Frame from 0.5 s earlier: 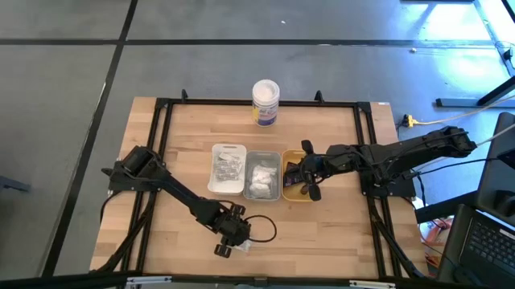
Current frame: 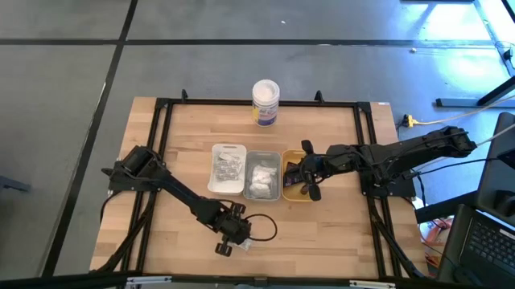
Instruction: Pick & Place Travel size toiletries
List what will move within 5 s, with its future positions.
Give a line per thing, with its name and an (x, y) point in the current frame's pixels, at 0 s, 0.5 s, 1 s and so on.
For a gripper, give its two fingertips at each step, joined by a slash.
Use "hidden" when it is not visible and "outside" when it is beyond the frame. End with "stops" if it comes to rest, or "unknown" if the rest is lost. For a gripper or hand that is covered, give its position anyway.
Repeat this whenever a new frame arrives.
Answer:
small clear white packet: (241, 243) (242, 232) (244, 220) (242, 196) (234, 166) (229, 158) (228, 160) stops
robot's left gripper: (241, 233)/(239, 237) (240, 236)/(240, 236) (243, 228)/(243, 228) (244, 191)/(244, 191) (229, 157)/(229, 157) (227, 154)/(227, 154) (226, 156)/(226, 156) (228, 156)/(228, 156) (229, 160)/(229, 160) (229, 157)/(229, 162) (238, 148)/(239, 154)
robot's right gripper: (285, 176)/(285, 174) (285, 176)/(285, 174) (305, 165)/(305, 164) (318, 158)/(318, 158) (322, 161)/(322, 161) (323, 163)/(323, 163) (323, 165)/(323, 163) stops

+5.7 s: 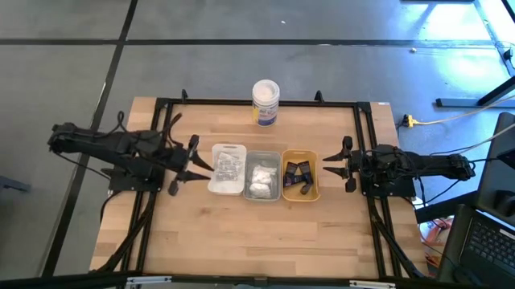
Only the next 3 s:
robot's left gripper: (214, 172)/(211, 179) (211, 164)/(211, 171) (205, 162)/(204, 168) (198, 154)/(198, 161) (193, 129)/(196, 134) stops

